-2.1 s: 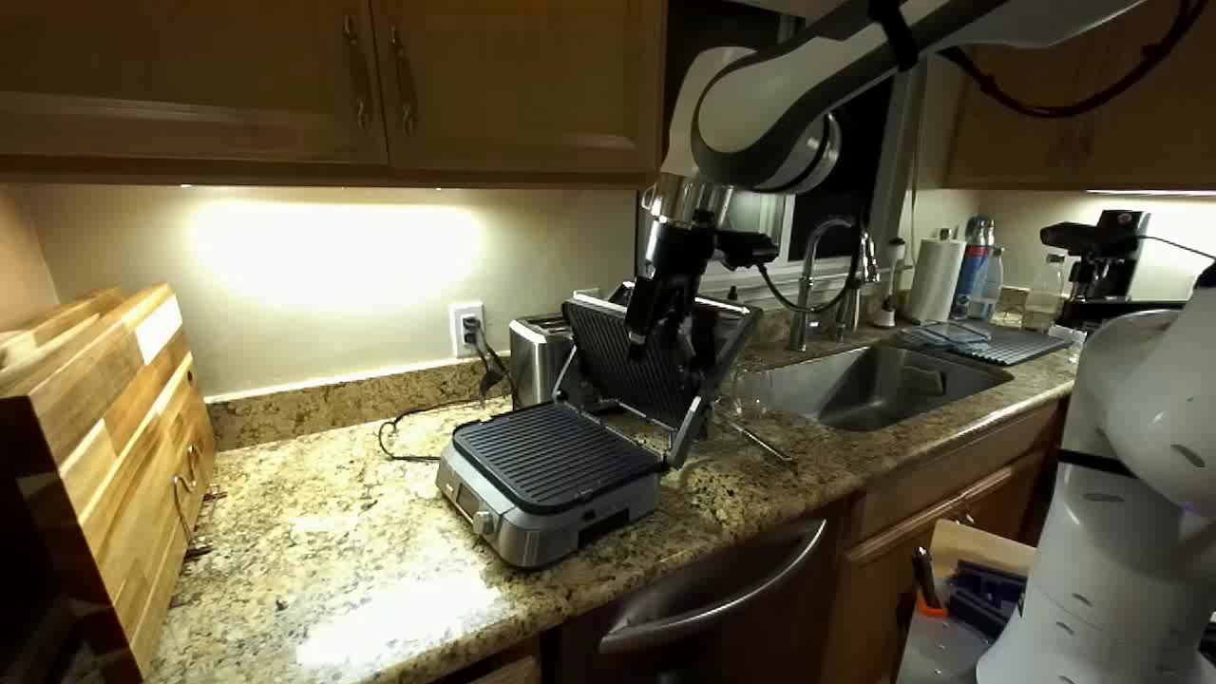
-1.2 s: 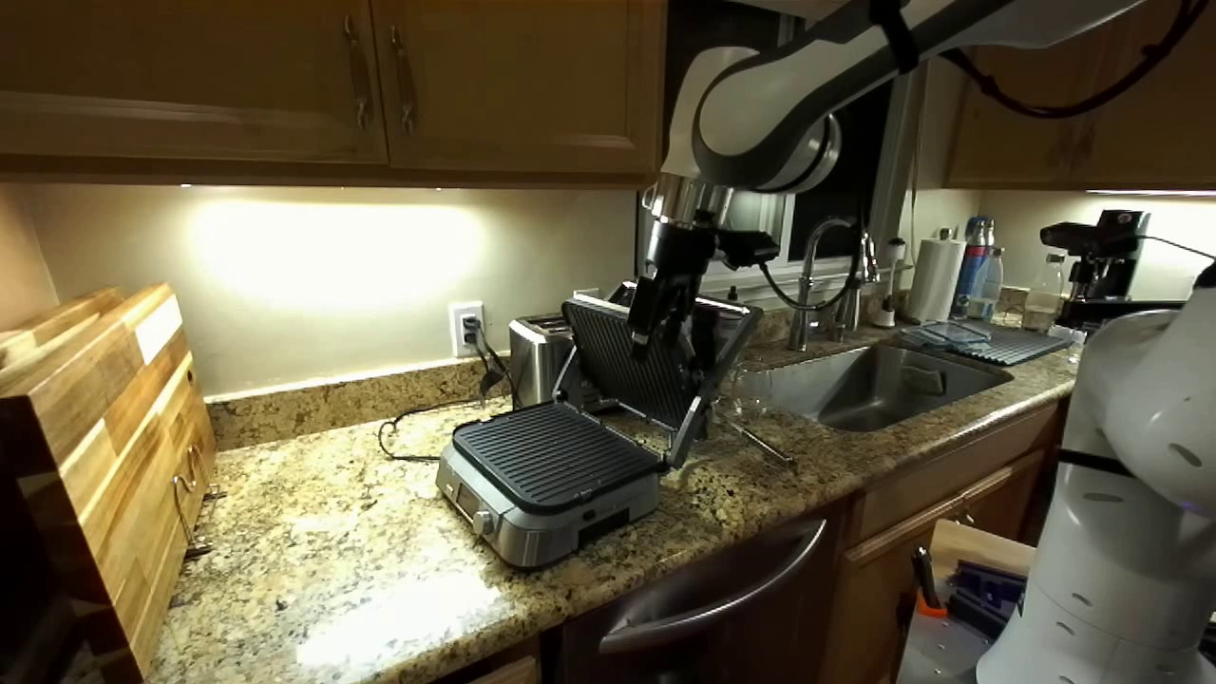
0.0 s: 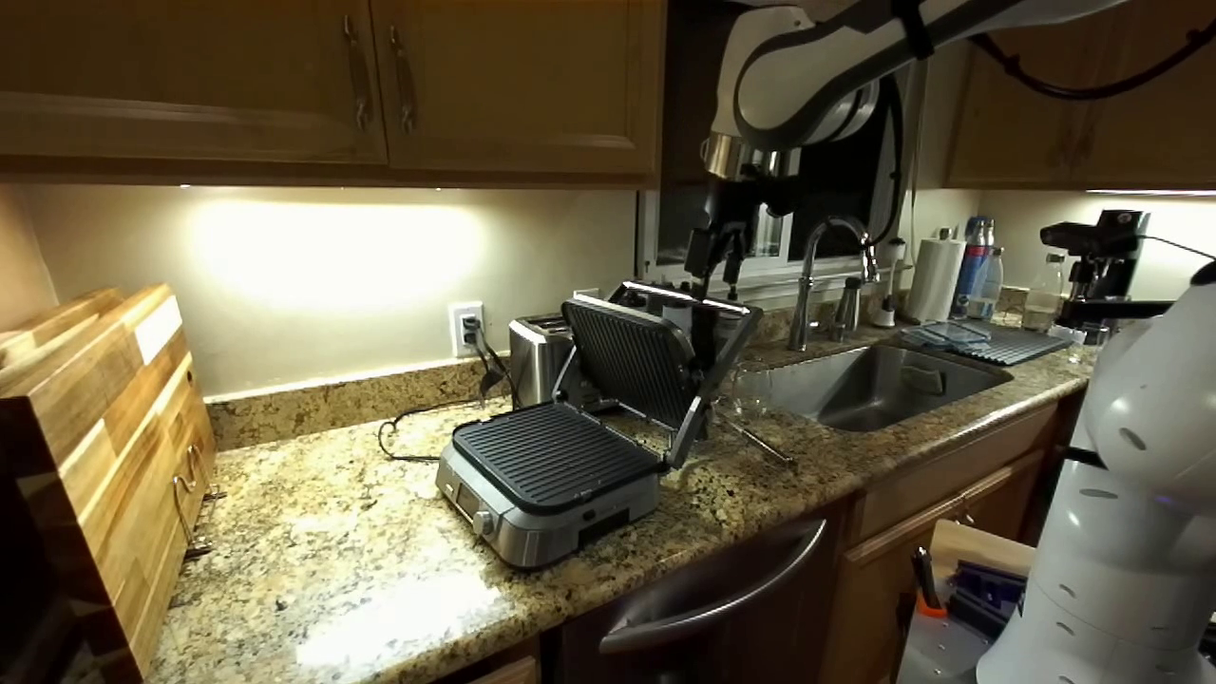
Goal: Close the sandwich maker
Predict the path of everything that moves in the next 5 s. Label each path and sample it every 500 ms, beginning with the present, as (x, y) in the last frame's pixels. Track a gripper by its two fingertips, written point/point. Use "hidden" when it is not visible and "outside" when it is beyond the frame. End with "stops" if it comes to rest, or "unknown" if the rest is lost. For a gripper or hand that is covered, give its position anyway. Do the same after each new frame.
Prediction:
silver sandwich maker lid: (644, 361) (644, 361) (644, 361) (644, 361) (644, 361) (644, 361) (643, 360) (637, 356) (626, 353) (600, 359) (570, 389)
gripper: (728, 281)/(699, 297) (729, 275)/(702, 290) (722, 278)/(696, 292) (715, 276)/(688, 290) (701, 286)/(676, 299) (699, 300)/(682, 310) (692, 299)/(685, 303) (689, 297)/(682, 300) (663, 281)/(656, 283) (613, 278)/(604, 280) (545, 321)/(534, 322)

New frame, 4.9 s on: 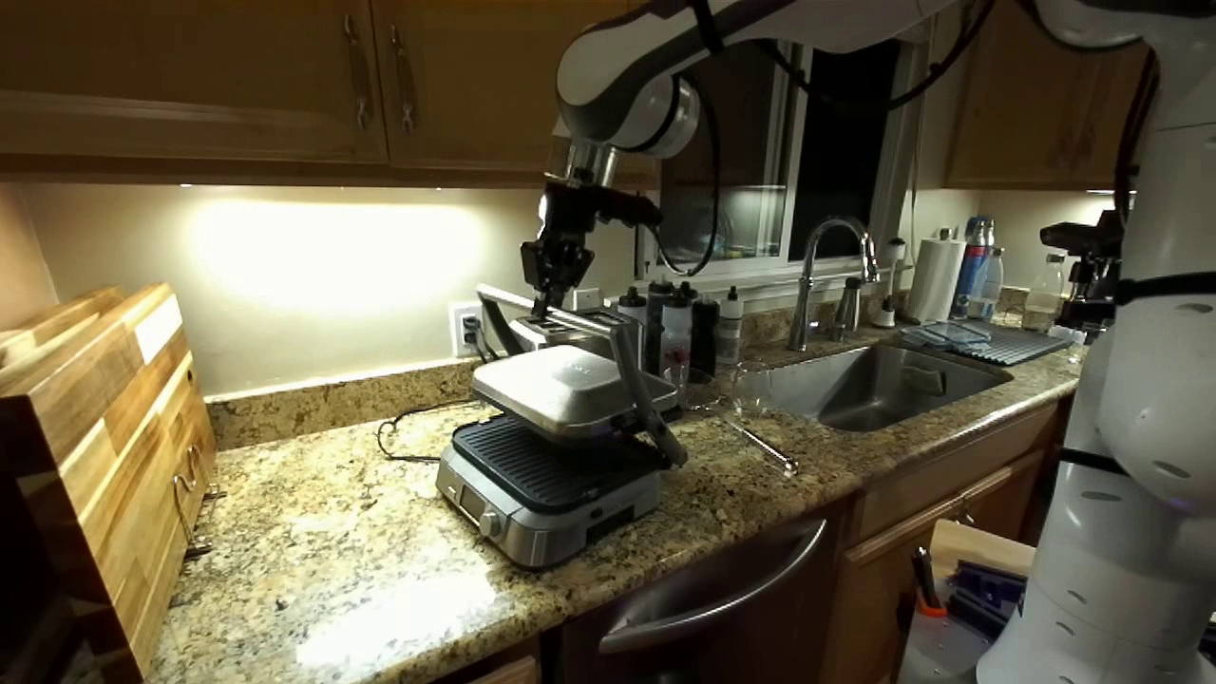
silver sandwich maker lid: (572, 384) (563, 414) (560, 425) (560, 426) (560, 421) (560, 422) (559, 431) stops
gripper: (553, 313)/(542, 314) (517, 368)/(505, 370) (509, 391)/(498, 393) (509, 391)/(498, 393) (515, 380)/(505, 378) (517, 378)/(508, 375) (506, 389)/(503, 388) (490, 375)/(489, 374) (525, 347)/(519, 347) (603, 307)/(583, 311) (670, 301)/(645, 304)

